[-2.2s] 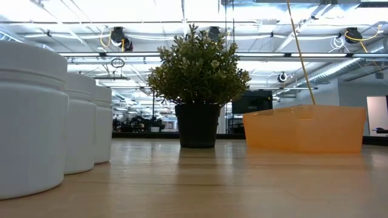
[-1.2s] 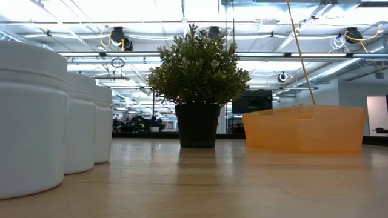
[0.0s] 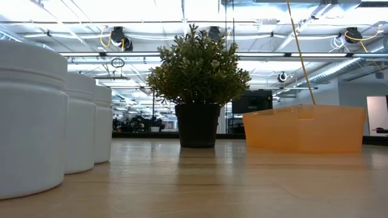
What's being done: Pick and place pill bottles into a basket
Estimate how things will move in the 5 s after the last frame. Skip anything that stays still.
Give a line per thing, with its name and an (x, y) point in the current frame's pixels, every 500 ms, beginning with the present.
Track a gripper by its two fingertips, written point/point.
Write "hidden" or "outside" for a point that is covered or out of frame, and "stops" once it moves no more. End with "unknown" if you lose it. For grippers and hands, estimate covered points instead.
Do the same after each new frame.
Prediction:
white pill bottle: hidden hidden (250, 17) (284, 74) hidden hidden hidden hidden hidden hidden hidden
left gripper: outside outside outside outside outside outside outside outside outside (109, 21)/(67, 13) (76, 75)/(21, 70)
right gripper: outside outside (248, 2)/(253, 6) (281, 61)/(286, 64) (293, 97)/(296, 99) (298, 110)/(298, 110) (289, 89)/(291, 84) (278, 35)/(283, 33) (276, 3)/(284, 3) outside outside

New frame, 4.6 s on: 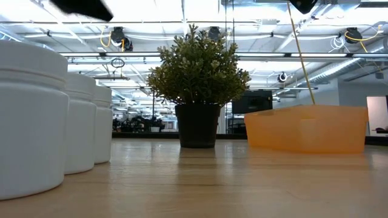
left gripper: (109, 21)/(67, 13) (73, 79)/(18, 73) (63, 95)/(8, 89) (75, 100)/(19, 94) (92, 100)/(36, 97) (99, 114)/(42, 110) (104, 116)/(47, 113) (115, 118)/(58, 115) (126, 119)/(68, 117) (134, 122)/(76, 121) (137, 131)/(76, 130)

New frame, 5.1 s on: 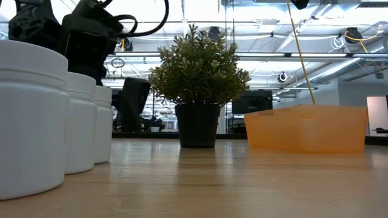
white pill bottle: (87, 125) (98, 104) (117, 70) (132, 42) hidden hidden hidden hidden hidden hidden (204, 0)
left gripper: (137, 133)/(76, 131) (123, 125)/(83, 115) (122, 95)/(109, 74) (121, 71)/(130, 41) outside outside outside outside outside outside outside

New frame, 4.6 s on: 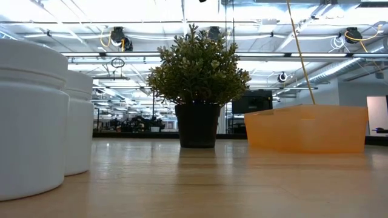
white pill bottle: hidden (204, 0) (255, 30) (299, 68) (319, 106) (328, 124) hidden hidden hidden hidden hidden
left gripper: outside outside outside outside outside outside outside outside outside (77, 62)/(37, 59) (75, 99)/(24, 94)
right gripper: outside outside outside (298, 47)/(301, 51) (319, 86)/(318, 89) (328, 104)/(324, 103) (319, 93)/(321, 89) (312, 82)/(318, 78) outside outside outside

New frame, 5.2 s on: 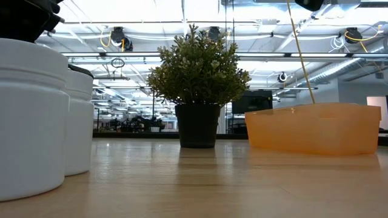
white pill bottle: (59, 123) (59, 123) (59, 123) (59, 123) (62, 122) (66, 122) (68, 122) (74, 122) hidden hidden hidden
white pill bottle: (13, 119) (13, 119) (13, 119) (13, 119) (2, 118) stops
left gripper: (74, 108)/(21, 103) (83, 109)/(27, 106) (88, 121)/(31, 118) (92, 125)/(34, 122) (97, 133)/(35, 130) (113, 125)/(44, 122) (109, 136)/(44, 131) (121, 144)/(55, 138) outside outside outside

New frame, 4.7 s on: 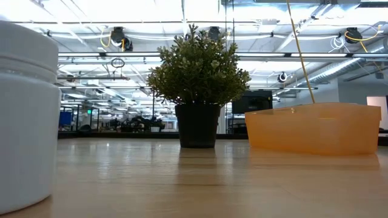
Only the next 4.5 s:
white pill bottle: hidden hidden hidden (159, 0) (159, 0) (170, 3) (230, 16) (265, 52) (283, 104) (274, 117)
right gripper: outside outside outside outside outside outside (253, 4)/(257, 9) (264, 37)/(268, 41) (282, 93)/(285, 94) (271, 104)/(276, 106)

